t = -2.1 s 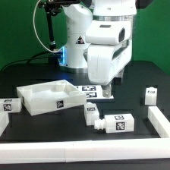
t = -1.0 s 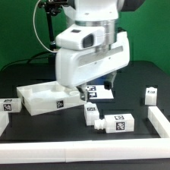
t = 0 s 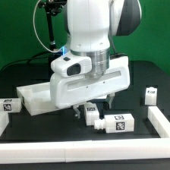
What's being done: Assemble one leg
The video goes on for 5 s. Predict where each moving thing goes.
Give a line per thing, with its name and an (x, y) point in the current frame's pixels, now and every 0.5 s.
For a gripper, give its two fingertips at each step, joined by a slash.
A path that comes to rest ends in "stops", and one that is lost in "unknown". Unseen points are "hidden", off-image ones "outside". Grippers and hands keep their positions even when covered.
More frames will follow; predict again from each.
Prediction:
white table leg with tags: (92, 114) (95, 111) (105, 102) (117, 92) (118, 93) (119, 95) stops
gripper: (81, 118)/(104, 110) (85, 118)/(100, 113) (102, 100)/(112, 98) (110, 94)/(120, 93) (114, 97)/(124, 96) (111, 98)/(127, 96) (95, 90)/(118, 85) (105, 92)/(126, 85) (101, 99)/(119, 90) (110, 110)/(125, 100) (103, 122)/(112, 112)

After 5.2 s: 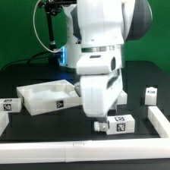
white table leg with tags: (116, 125) (116, 125) (116, 126) (73, 124) (39, 122) stops
gripper: (106, 130)/(112, 119) (106, 134)/(113, 123) (107, 131)/(111, 125) (59, 118)/(63, 114) (28, 127)/(34, 122) (26, 130)/(37, 120) (29, 97)/(47, 92) (31, 98)/(49, 93) (19, 90)/(40, 85) (19, 91)/(40, 86) (11, 96)/(33, 91)

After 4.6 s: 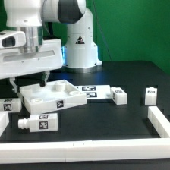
white square tabletop: (50, 97) (50, 97) (50, 97) (53, 95) (60, 85) (80, 98) (103, 116) (111, 122) (118, 124) (121, 125) (121, 125)
gripper: (18, 91)/(39, 87) (12, 98)/(33, 93) (18, 99)/(30, 96) (23, 98)/(25, 97) (30, 85)/(31, 85) (55, 87)/(58, 87) (70, 113)/(73, 113) (69, 115)/(72, 114) (81, 124)/(84, 123) (83, 123)/(86, 123) (76, 108)/(101, 108)

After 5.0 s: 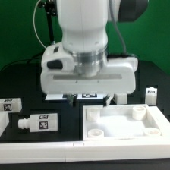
white table leg with tags: (119, 95) (119, 95) (119, 95) (119, 95) (119, 95) (119, 96) (120, 96) (123, 84) (125, 75) (128, 77) (133, 81)
gripper: (76, 108)/(101, 108) (90, 92)/(117, 93) (112, 84)/(137, 85) (108, 86)/(132, 86) (108, 88)/(132, 87) (109, 97)/(131, 96) (115, 97)/(125, 97) (112, 84)/(123, 83) (119, 77)/(132, 76) (121, 73)/(135, 71) (123, 77)/(138, 75)

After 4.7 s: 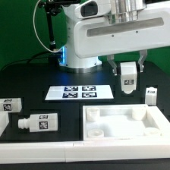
white table leg with tags: (129, 77) (137, 83) (145, 88) (149, 96) (152, 104) (156, 110) (157, 110) (157, 109) (154, 112) (153, 114) (153, 115)
gripper: (122, 74)/(136, 72) (131, 74)/(147, 72) (137, 80)/(153, 78) (145, 93)/(159, 92) (142, 100)/(157, 99) (149, 103)/(164, 101) (152, 101)/(167, 99) (149, 101)/(164, 100) (147, 107)/(161, 105) (146, 107)/(161, 106) (141, 109)/outside

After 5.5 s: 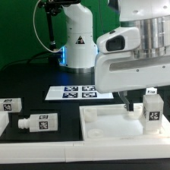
gripper: (134, 110)/(168, 106) (141, 111)/(164, 109) (145, 110)/(160, 111) (148, 108)/(155, 113) (153, 107)/(158, 112) (141, 107)/outside (138, 109)/outside (148, 109)/(162, 111) (152, 109)/(160, 114) (154, 108)/(159, 115) (144, 108)/outside

